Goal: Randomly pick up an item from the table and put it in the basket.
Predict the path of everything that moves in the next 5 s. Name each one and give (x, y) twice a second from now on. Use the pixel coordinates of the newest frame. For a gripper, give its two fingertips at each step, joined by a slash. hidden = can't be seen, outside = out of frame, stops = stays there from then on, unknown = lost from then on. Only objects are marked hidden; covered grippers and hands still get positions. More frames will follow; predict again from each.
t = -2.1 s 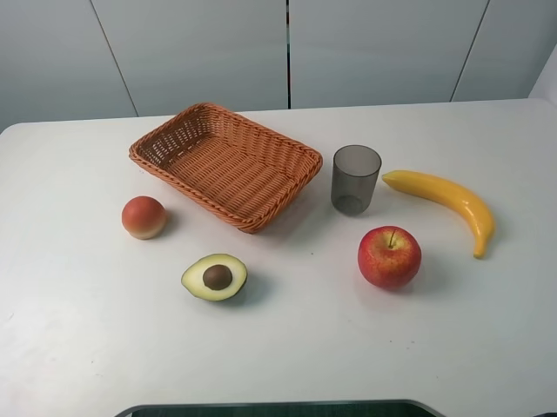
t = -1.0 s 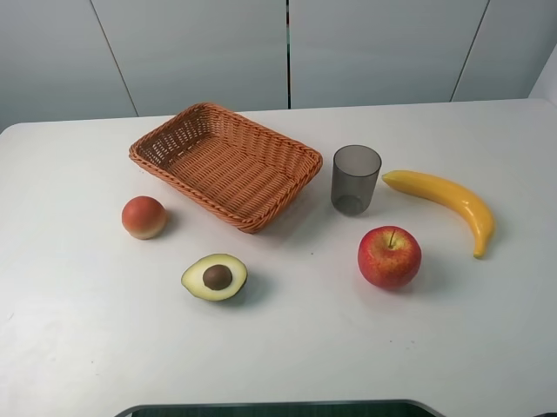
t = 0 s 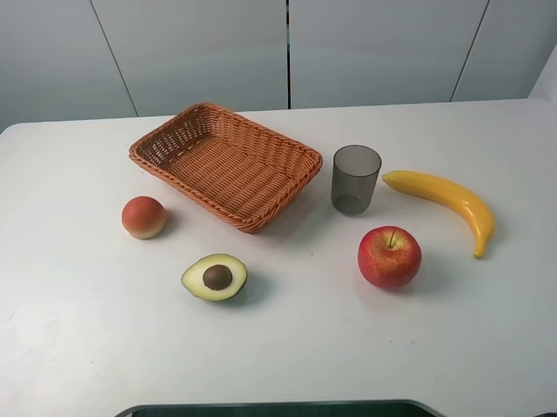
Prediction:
black robot gripper: outside (498, 182)/(553, 169) (431, 208)/(463, 184) (328, 257)/(332, 218) (249, 302)/(256, 262) (214, 295)/(223, 256) (213, 298)/(221, 256) (212, 301)/(219, 257) (210, 303)/(218, 258) (209, 301)/(217, 257) (208, 297)/(216, 253)

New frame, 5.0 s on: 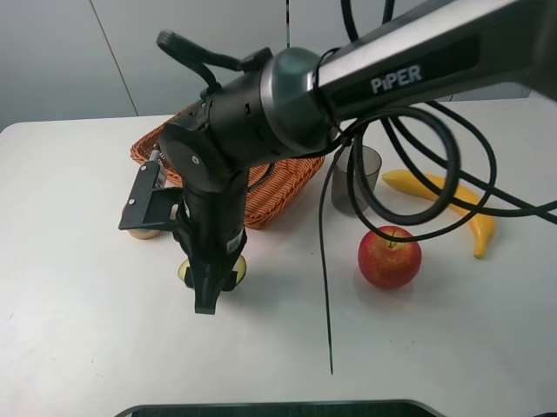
avocado half with brown pit: (212, 270) (203, 240) (226, 211) (260, 139) (266, 122) (263, 130) (261, 141) (262, 155) stops
black robot gripper: (208, 297)/(216, 253) (199, 267)/(209, 223) (221, 237)/(232, 195) (256, 162)/(266, 126) (261, 146)/(273, 110) (257, 155)/(271, 120) (253, 163)/(271, 130) (262, 164)/(285, 136) (342, 142)/(384, 120) (498, 130)/(526, 116) outside

